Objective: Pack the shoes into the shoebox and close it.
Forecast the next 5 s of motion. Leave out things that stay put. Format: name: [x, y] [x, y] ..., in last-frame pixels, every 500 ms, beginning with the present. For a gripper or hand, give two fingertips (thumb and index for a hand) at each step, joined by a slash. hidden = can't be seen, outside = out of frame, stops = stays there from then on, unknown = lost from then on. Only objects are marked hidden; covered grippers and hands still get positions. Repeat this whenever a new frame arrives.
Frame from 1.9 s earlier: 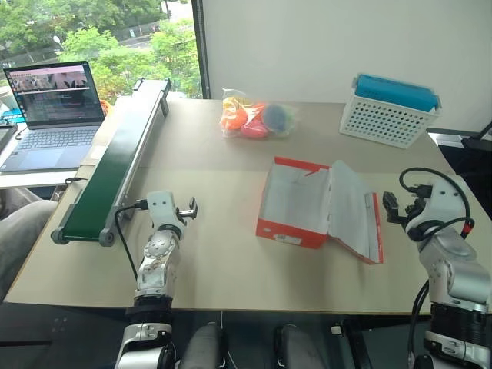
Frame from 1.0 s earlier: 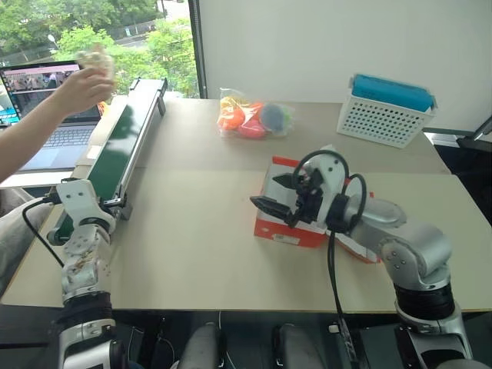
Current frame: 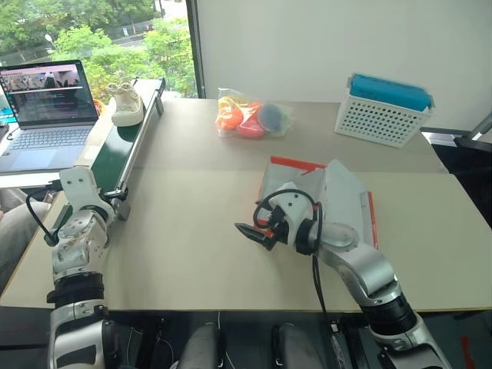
cream sneaker: [127, 106] [116, 126] [105, 148] [105, 150] [103, 159] [101, 168] [92, 188] [107, 188] [174, 183] [242, 178] [251, 167]
cream sneaker: hidden hidden hidden hidden hidden hidden hidden [2, 170] [7, 173] [12, 177] [9, 182]
left gripper: [83, 184]/[125, 183] [85, 183]/[127, 182] [85, 171]/[128, 168] [86, 170]/[128, 168] [73, 180]/[111, 180] [70, 174]/[106, 173] [84, 173]/[108, 171] [103, 172]/[114, 170] [169, 165]/[179, 164] [235, 158]/[244, 158] [244, 146]/[251, 146]
right gripper: [234, 224]/[255, 202] [236, 224]/[257, 203] [239, 224]/[259, 204] [238, 224]/[259, 204] [245, 220]/[263, 203] [244, 219]/[266, 203] [249, 217]/[271, 202] [253, 212]/[276, 199] [266, 198]/[290, 193] [278, 183]/[304, 187] [239, 174]/[265, 173]
human hand: outside outside outside outside outside outside [1, 174]/[6, 179] [4, 170]/[12, 175] [8, 172]/[16, 179] [12, 174]/[21, 184] outside

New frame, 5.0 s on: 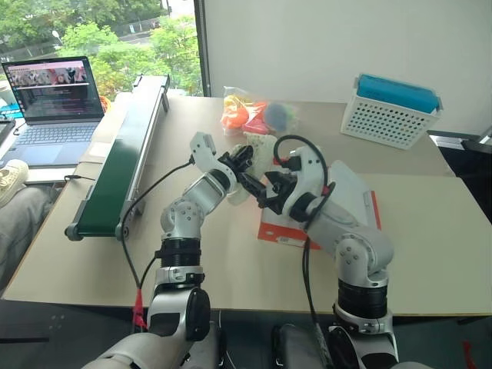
cream sneaker: [251, 167] [251, 166] [246, 165] [257, 163] [254, 168] [254, 168] [254, 168] [256, 169] [275, 177] [294, 185] [304, 207]
left gripper: [244, 146]/[251, 146] [244, 145]/[251, 145] [239, 144]/[245, 144] [249, 140]/[256, 141] [248, 148]/[254, 148] [248, 148]/[254, 148] [248, 148]/[255, 148] [250, 149]/[258, 149] [256, 169]/[267, 176] [262, 188]/[276, 204] [267, 196]/[282, 215]
right gripper: [239, 174]/[265, 173] [242, 167]/[268, 168] [238, 164]/[261, 168] [299, 87]/[310, 87] [287, 140]/[295, 138] [262, 154]/[270, 151] [261, 159]/[268, 157] [264, 161]/[270, 158] [284, 167]/[289, 163] [303, 173]/[308, 168] [307, 186]/[312, 181]

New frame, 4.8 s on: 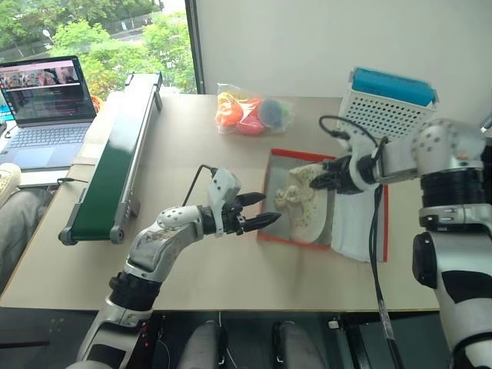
cream sneaker: [304, 202] [303, 213] [304, 218] stops
cream sneaker: [5, 184] [5, 184] [6, 183] [7, 183] [7, 183] [6, 173] [116, 95] [141, 87] [135, 103] [127, 125] [118, 148]
red shoebox with hinged lid: [324, 203] [329, 214] [331, 219] stops
left gripper: [266, 196]/[281, 214] [268, 197]/[284, 217] [199, 175]/[228, 182] [127, 159]/[166, 158] [97, 161]/[137, 158] [86, 158]/[125, 155] [87, 160]/[127, 157] [89, 161]/[129, 158] [93, 172]/[133, 170] stops
right gripper: [309, 185]/[314, 181] [305, 187]/[309, 182] [287, 194]/[299, 184] [274, 203]/[296, 188] [268, 208]/[293, 190] [280, 218]/[302, 192] [273, 230]/[292, 203] [269, 230]/[288, 205] [267, 227]/[288, 204] [266, 225]/[287, 203] [266, 224]/[288, 202]
human hand: outside outside outside outside outside [7, 168]/[17, 173] [118, 90]/[129, 94] outside outside outside outside

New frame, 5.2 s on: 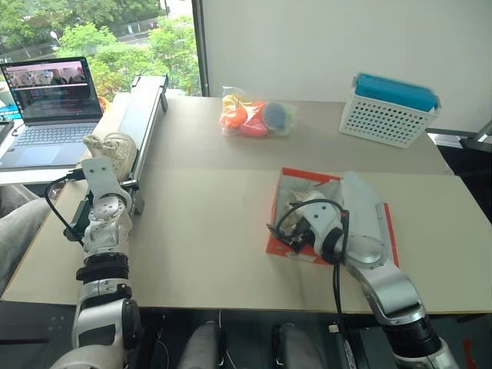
cream sneaker: [115, 158] [107, 165] [156, 141] [246, 154] [267, 159] [270, 160] [277, 158] [320, 154] [299, 179] [296, 209] [299, 215]
left gripper: [92, 172]/[133, 171] [98, 172]/[129, 172] [148, 148]/[175, 148] [234, 166]/[255, 171] [254, 171]/[275, 177] [256, 173]/[277, 178] [255, 172]/[276, 179] [251, 177]/[276, 187] [250, 180]/[275, 192] stops
right gripper: [266, 224]/[288, 203] [268, 224]/[291, 204] [273, 203]/[296, 189] [281, 165]/[292, 160] [282, 158]/[290, 154] [283, 160]/[290, 157] [291, 158]/[298, 155] [337, 147]/[344, 143] [314, 167]/[320, 163] [311, 199]/[316, 195] [314, 207]/[317, 203]

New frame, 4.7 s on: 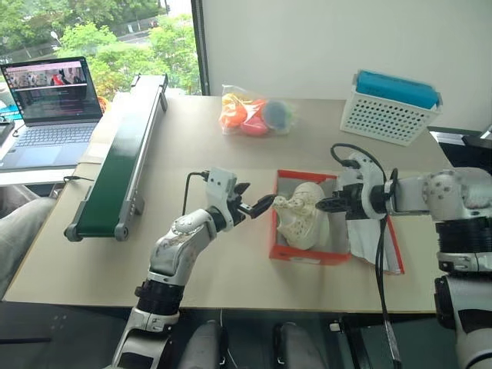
cream sneaker: [311, 220] [315, 220] [319, 219] [336, 219] [335, 217] [333, 219] [335, 219] [335, 220] [334, 218] [336, 215] [337, 211]
cream sneaker: [299, 214] [299, 215] [298, 215] [307, 215] [304, 215] [305, 216] [307, 216] [306, 216] [305, 215] [307, 214] [309, 212]
red shoebox with hinged lid: [336, 219] [337, 219] [338, 218] [345, 216] [343, 214] [342, 218] [343, 218] [343, 218] [343, 215] [346, 211] [343, 206]
left gripper: [250, 183]/[277, 194] [247, 184]/[273, 195] [243, 185]/[270, 195] [241, 185]/[267, 194] [241, 184]/[267, 194] [251, 187]/[275, 204] [261, 191]/[282, 213] [269, 195]/[287, 222] stops
right gripper: [315, 205]/[320, 201] [313, 209]/[316, 204] [310, 212]/[312, 207] [320, 215]/[320, 208] [307, 204]/[311, 201] [310, 195]/[315, 191] [340, 184]/[346, 181] [365, 243]/[372, 241] [362, 283]/[371, 280] [371, 255]/[386, 248] [377, 229]/[396, 221]

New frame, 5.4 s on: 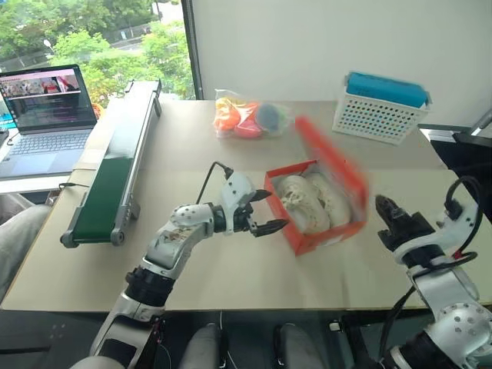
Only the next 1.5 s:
red shoebox with hinged lid: [318, 196] [314, 206] stops
left gripper: [271, 193]/[289, 221] [271, 191]/[289, 219] [258, 184]/[280, 206] [241, 174]/[267, 191]
right gripper: [376, 198]/[382, 196] [326, 188]/[334, 187] [308, 190]/[316, 186] [307, 198]/[313, 194]

